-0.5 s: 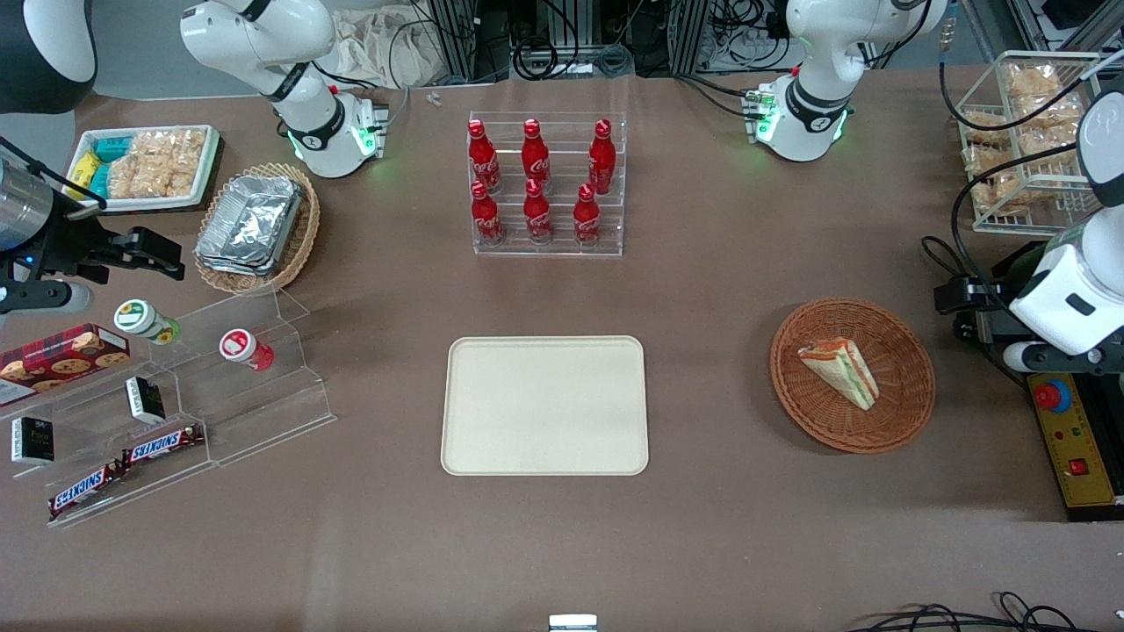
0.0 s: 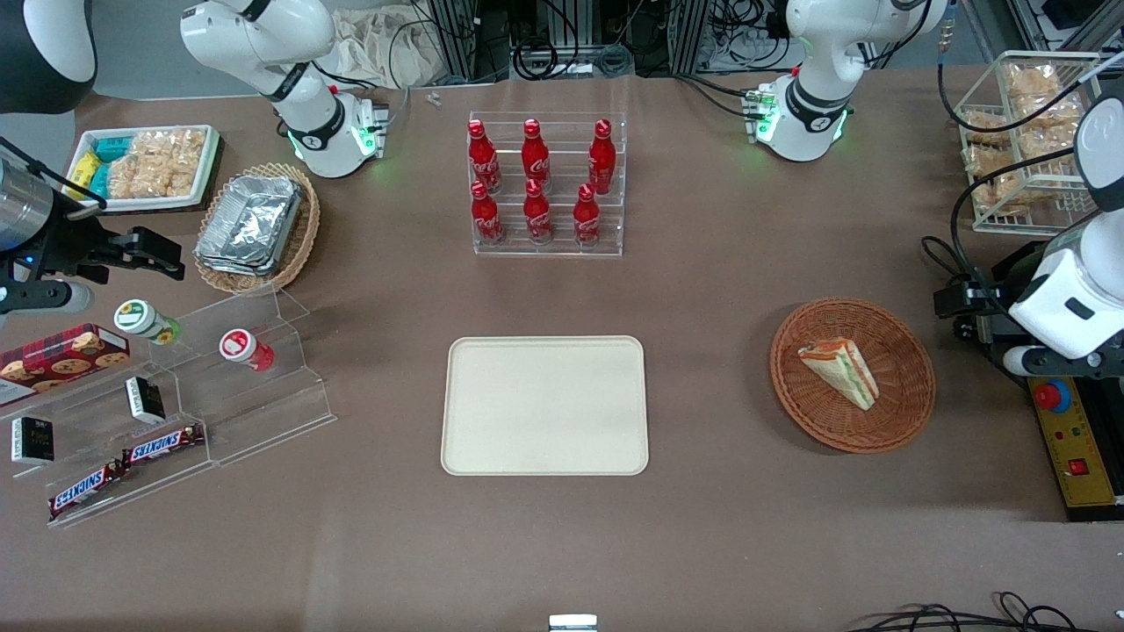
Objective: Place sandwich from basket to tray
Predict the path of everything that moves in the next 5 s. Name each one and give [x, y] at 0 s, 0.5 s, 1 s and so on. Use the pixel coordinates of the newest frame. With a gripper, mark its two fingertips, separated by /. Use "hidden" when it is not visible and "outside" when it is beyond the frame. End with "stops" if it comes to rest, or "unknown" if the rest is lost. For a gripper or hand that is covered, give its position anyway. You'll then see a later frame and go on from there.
wrapped triangular sandwich: [841, 370] [841, 370] [841, 370] [841, 370] [846, 367] [860, 358] [884, 341] hidden hidden hidden hidden
gripper: [940, 317]/[1014, 316] [902, 317]/[967, 316] [867, 352]/[920, 333] [839, 384]/[876, 353] [829, 381]/[859, 354] [849, 363]/[861, 352] [902, 330]/[910, 323] [781, 338]/[791, 336] [642, 370]/[651, 372] [620, 385]/[628, 386] [612, 386]/[646, 389]

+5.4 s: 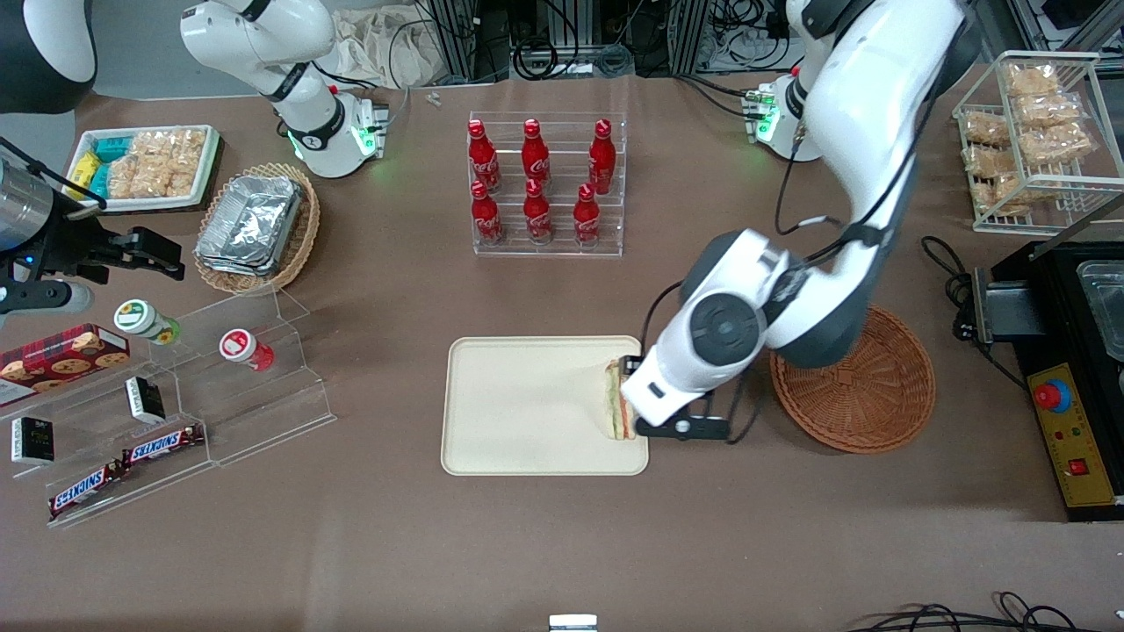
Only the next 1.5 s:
gripper: [639, 383]/[695, 385] [790, 360]/[858, 351] [899, 321]/[974, 320] [937, 320]/[1012, 315]

